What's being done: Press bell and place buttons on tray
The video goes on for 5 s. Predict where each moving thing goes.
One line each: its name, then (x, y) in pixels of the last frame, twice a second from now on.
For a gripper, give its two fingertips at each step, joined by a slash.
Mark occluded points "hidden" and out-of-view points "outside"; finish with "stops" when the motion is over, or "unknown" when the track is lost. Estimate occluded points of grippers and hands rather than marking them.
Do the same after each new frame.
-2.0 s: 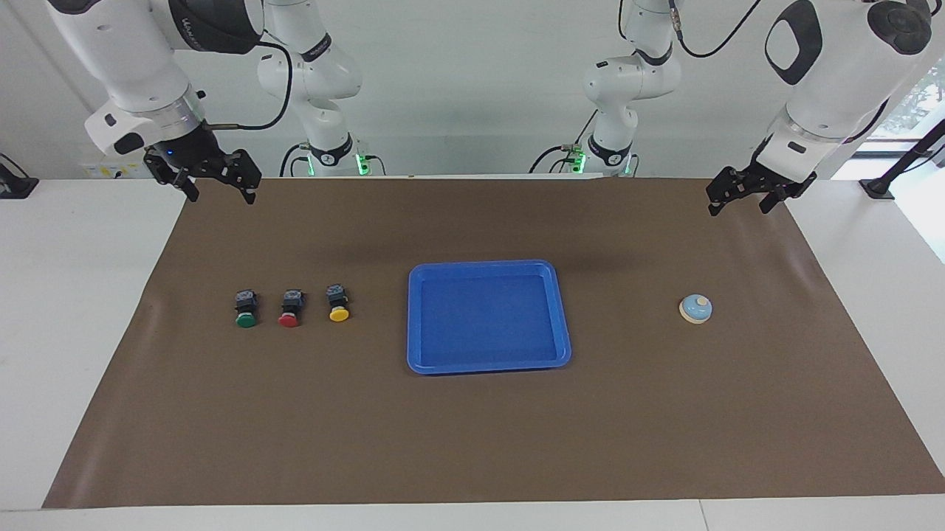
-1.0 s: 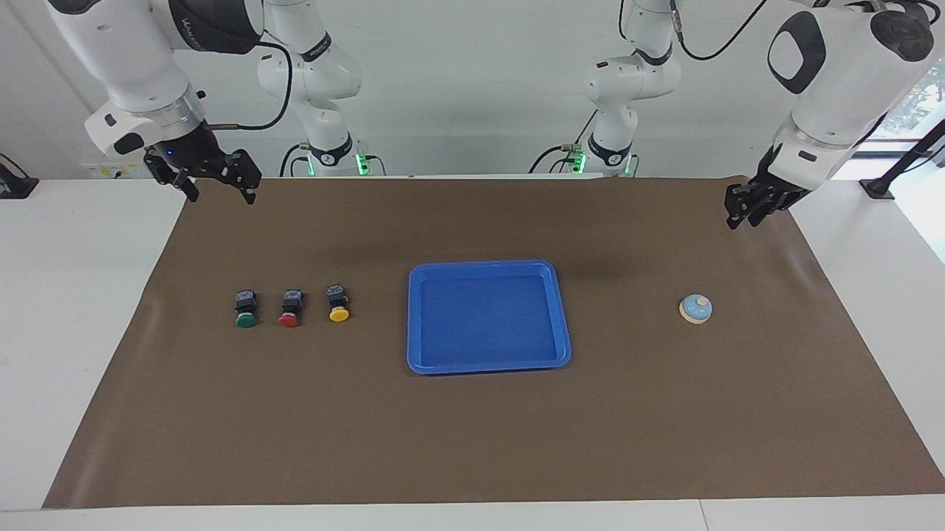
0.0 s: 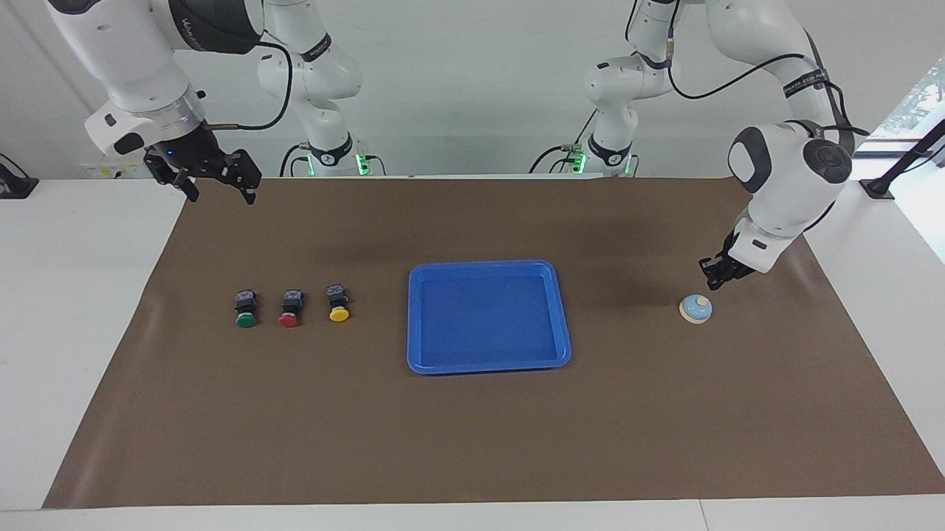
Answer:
robot's left gripper: (717, 283)/(717, 283) (707, 295)/(708, 295) (705, 298)/(705, 298) (721, 279)/(727, 278) (717, 241)/(757, 235) (717, 230)/(759, 223) (713, 209)/(756, 204) (706, 209)/(750, 204) (700, 213)/(744, 209) (702, 211)/(746, 206) (710, 211)/(755, 207)

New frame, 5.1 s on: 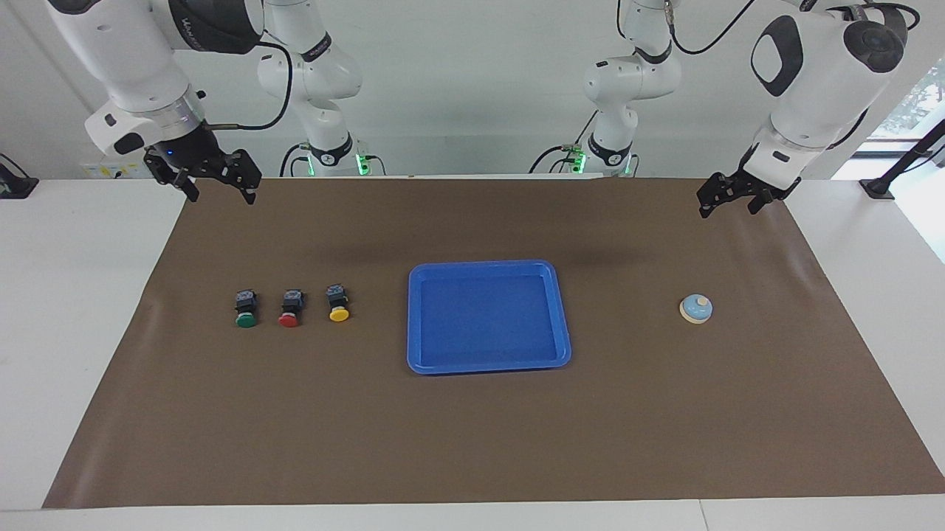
green push button: (245, 308) (245, 308) (245, 308) (245, 308) (245, 308) (244, 309) (263, 310) (315, 309) (403, 301) (432, 310) (425, 316)
robot's right gripper: (196, 196)/(249, 199) (198, 191)/(250, 194) (188, 245)/(236, 245) (220, 289)/(262, 286) (215, 297)/(256, 288) (226, 301)/(256, 294) (229, 299)/(247, 295) (323, 295)/(342, 293) (420, 286)/(437, 285) (421, 301)/(438, 301) (411, 298)/(444, 299)

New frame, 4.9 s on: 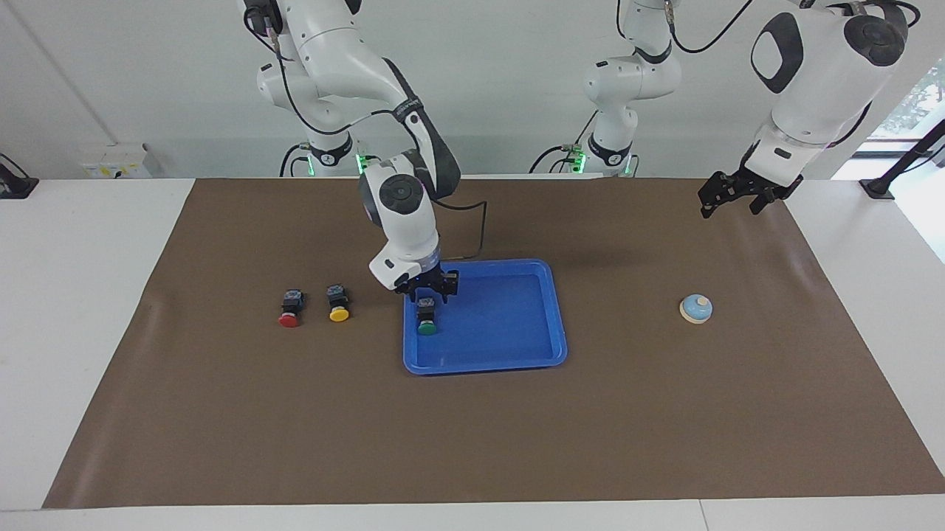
red push button: (291, 308) (291, 308) (291, 308) (291, 308) (290, 309) (298, 310) (425, 297) (456, 311) stops
robot's right gripper: (415, 300)/(443, 301) (335, 298)/(378, 298) (273, 303)/(314, 299) (273, 299)/(311, 296) (285, 300)/(305, 299) (309, 299)/(327, 297) (430, 285)/(448, 283) (448, 304)/(466, 303) (453, 305)/(470, 303) (450, 300)/(482, 296) (387, 304)/(430, 301)

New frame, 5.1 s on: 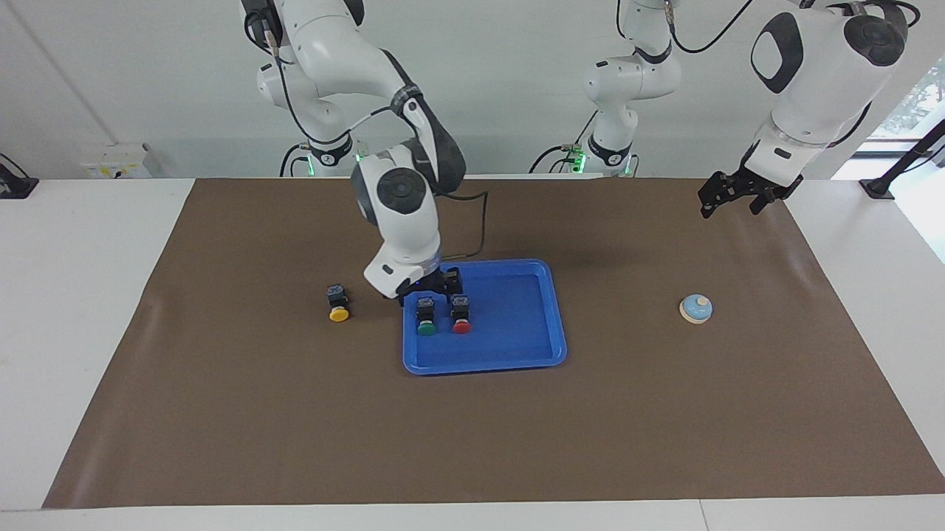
yellow push button: (338, 302) (338, 302) (338, 302) (338, 302) (341, 301) (344, 304) (426, 300) (497, 310) (502, 318) stops
robot's right gripper: (365, 303)/(409, 300) (308, 301)/(351, 290) (304, 303)/(344, 292) (312, 303)/(351, 291) (332, 300)/(353, 293) (334, 302)/(352, 298) (430, 289)/(448, 287) (493, 308)/(511, 306) (489, 309)/(514, 307) (471, 304)/(513, 301) (368, 280)/(416, 276)

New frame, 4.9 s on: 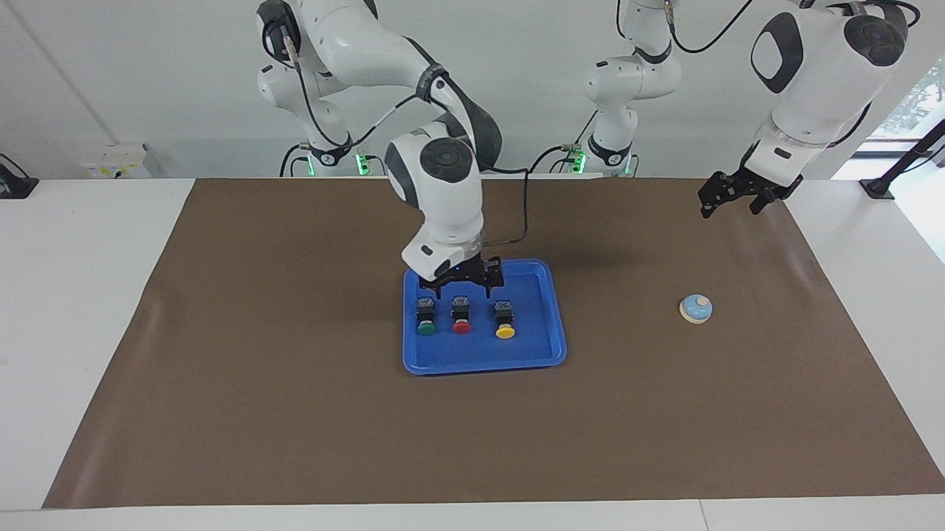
robot's left gripper: (711, 212)/(756, 207) (711, 212)/(756, 207) (711, 212)/(756, 207) (711, 212)/(756, 207) (718, 225)/(746, 222) (736, 254)/(736, 254) (709, 288)/(709, 288) (709, 294)/(709, 294) (706, 297)/(707, 297) (711, 288)/(712, 288) (707, 269)/(735, 265)
robot's right gripper: (390, 288)/(438, 284) (307, 236)/(356, 232) (225, 233)/(276, 229) (207, 213)/(260, 209) stops

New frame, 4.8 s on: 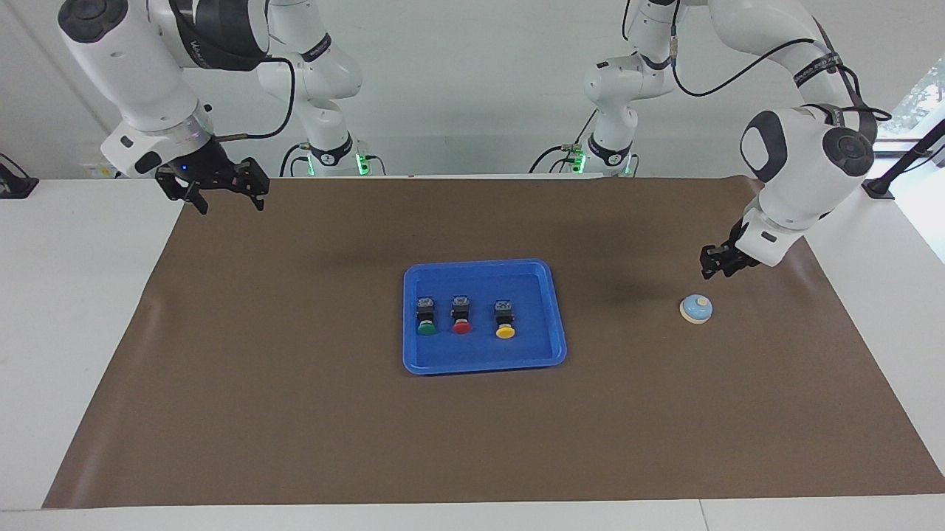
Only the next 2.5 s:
robot's left gripper: (712, 273)/(729, 270) (715, 239)/(758, 233) (697, 227)/(741, 223) (695, 219)/(738, 215) (685, 223)/(728, 220) (688, 224)/(734, 222)

